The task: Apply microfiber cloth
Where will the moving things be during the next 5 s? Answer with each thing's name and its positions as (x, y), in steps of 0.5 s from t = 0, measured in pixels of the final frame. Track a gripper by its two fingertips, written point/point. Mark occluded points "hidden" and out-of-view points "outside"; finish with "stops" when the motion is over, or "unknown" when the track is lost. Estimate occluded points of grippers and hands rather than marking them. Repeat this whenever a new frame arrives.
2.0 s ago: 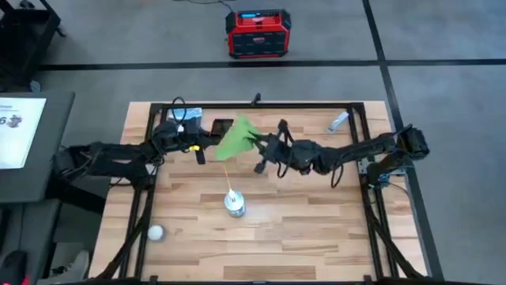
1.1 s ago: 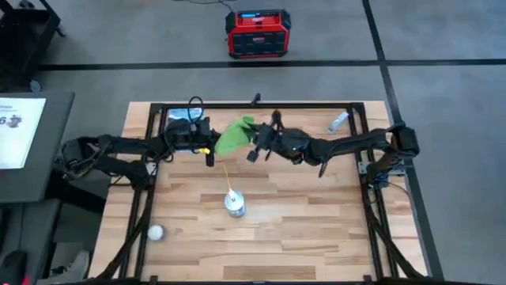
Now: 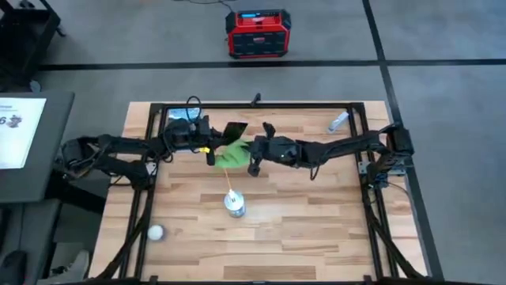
green microfiber cloth: (234, 154) (234, 145) (236, 148) (247, 154) (265, 175) (283, 183) (283, 184) (284, 186) (286, 187) (290, 188) (294, 188)
smartphone in pink case: (232, 135) (232, 138) (226, 132) (213, 133) (209, 137) stops
left gripper: (230, 138)/(229, 142) (231, 140)/(230, 144) (225, 136)/(225, 139) (215, 137)/(214, 141) (211, 141)/(210, 145) stops
right gripper: (241, 147)/(243, 142) (240, 140)/(242, 135) (245, 142)/(247, 137) (256, 156)/(259, 151) (279, 187)/(281, 182) (299, 191)/(303, 187) (298, 189)/(302, 185) (297, 186)/(301, 183) (299, 188)/(305, 183) (303, 192)/(311, 185) (307, 196)/(317, 187)

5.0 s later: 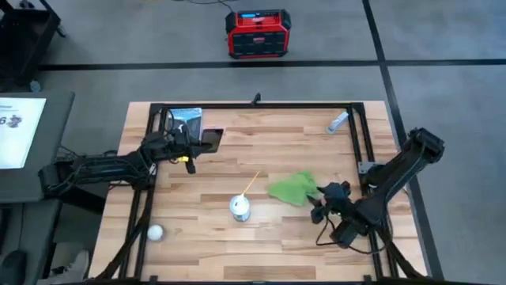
smartphone in pink case: (211, 141) (211, 141) (211, 142) (216, 143) (221, 144) (235, 147) (242, 152) (242, 151) (241, 139) (240, 128) (240, 126)
left gripper: (213, 144)/(212, 147) (213, 144)/(212, 147) (213, 145)/(212, 148) (217, 147)/(215, 150) (221, 149)/(219, 152) (235, 152)/(234, 155) (241, 156)/(240, 160) (241, 153)/(240, 156) (238, 140)/(238, 140) (234, 127)/(236, 124) (236, 125)/(238, 121)
right gripper: (307, 196)/(317, 187) (308, 179)/(316, 170) (293, 174)/(301, 167) (280, 169)/(287, 162) (267, 164)/(272, 157) (267, 164)/(272, 157) (267, 165)/(272, 158) (266, 164)/(270, 157) (264, 157)/(268, 150) (262, 151)/(265, 144) (265, 145)/(268, 138)

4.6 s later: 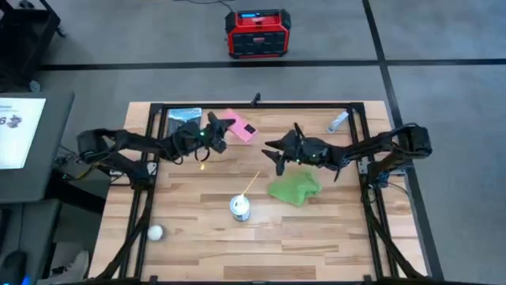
smartphone in pink case: (240, 126) (240, 126) (242, 127) (244, 131) (247, 135) (249, 136) (250, 135) stops
left gripper: (233, 124)/(236, 120) (236, 125)/(239, 121) (239, 126)/(242, 122) (242, 130)/(244, 126) (244, 134)/(247, 130) (246, 135)/(249, 131) (248, 134)/(250, 130) stops
right gripper: (262, 150)/(265, 142) (266, 144)/(268, 136) (269, 139)/(270, 131) (266, 139)/(266, 131) (263, 139)/(262, 131) (262, 138)/(261, 131) (264, 136)/(262, 129) (260, 137)/(261, 130) (253, 137)/(257, 132) stops

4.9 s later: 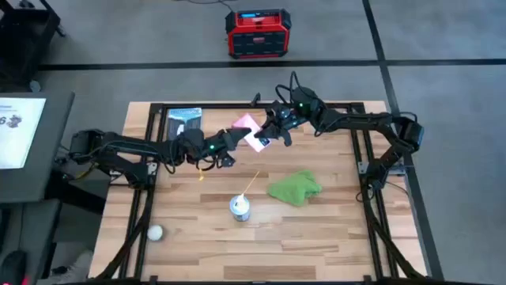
smartphone in pink case: (251, 133) (253, 127) (256, 120) (262, 111) (273, 98) (281, 101) (291, 114) (293, 120) (294, 123) (297, 123) (299, 124)
left gripper: (249, 133)/(251, 129) (240, 121)/(240, 116) (231, 108)/(229, 102) (222, 101)/(216, 94) (227, 117)/(221, 110) (228, 128)/(225, 121) (229, 137)/(227, 130) (238, 151)/(239, 143) (249, 165)/(252, 158) (261, 170)/(263, 164) (267, 172)/(270, 166)
right gripper: (254, 136)/(256, 133) (256, 130)/(259, 127) (259, 123)/(261, 121) (263, 114)/(266, 112) (274, 101)/(276, 99) (283, 105)/(286, 103) (293, 119)/(296, 117) (296, 124)/(299, 122) (297, 127)/(300, 125) stops

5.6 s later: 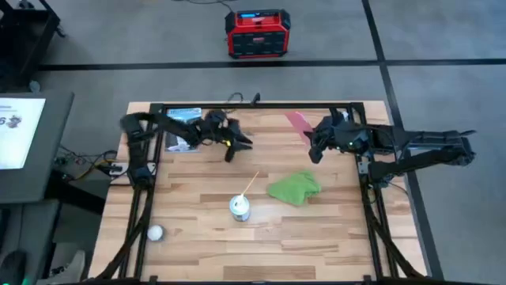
smartphone in pink case: (301, 129) (293, 141) (284, 143) (276, 145) (269, 146) (269, 147) (268, 148) (272, 148) (279, 149) (281, 153) (281, 153)
left gripper: (252, 148)/(253, 142) (236, 145)/(237, 143) (238, 160)/(239, 158) (239, 175)/(241, 172) (240, 188)/(243, 185) (240, 193)/(244, 190) (238, 197)/(244, 194) stops
right gripper: (303, 132)/(306, 130) (293, 145)/(296, 142) (285, 147)/(289, 144) (277, 149)/(281, 146) (270, 150)/(274, 148) (270, 150)/(274, 148) (270, 151)/(274, 148) (273, 151)/(276, 149) (279, 152)/(283, 150) (281, 158)/(285, 155) (281, 158)/(285, 155)

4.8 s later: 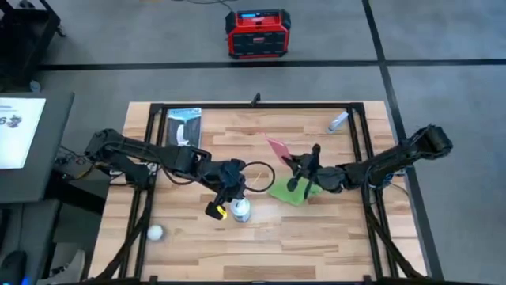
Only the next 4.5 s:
left gripper: (238, 199)/(244, 196) (238, 196)/(244, 192) (239, 196)/(244, 193) (240, 198)/(246, 194) (240, 199)/(246, 196) (240, 199)/(245, 196) (241, 198)/(246, 195) (242, 197)/(247, 194) (241, 186)/(244, 184) (233, 167)/(235, 164)

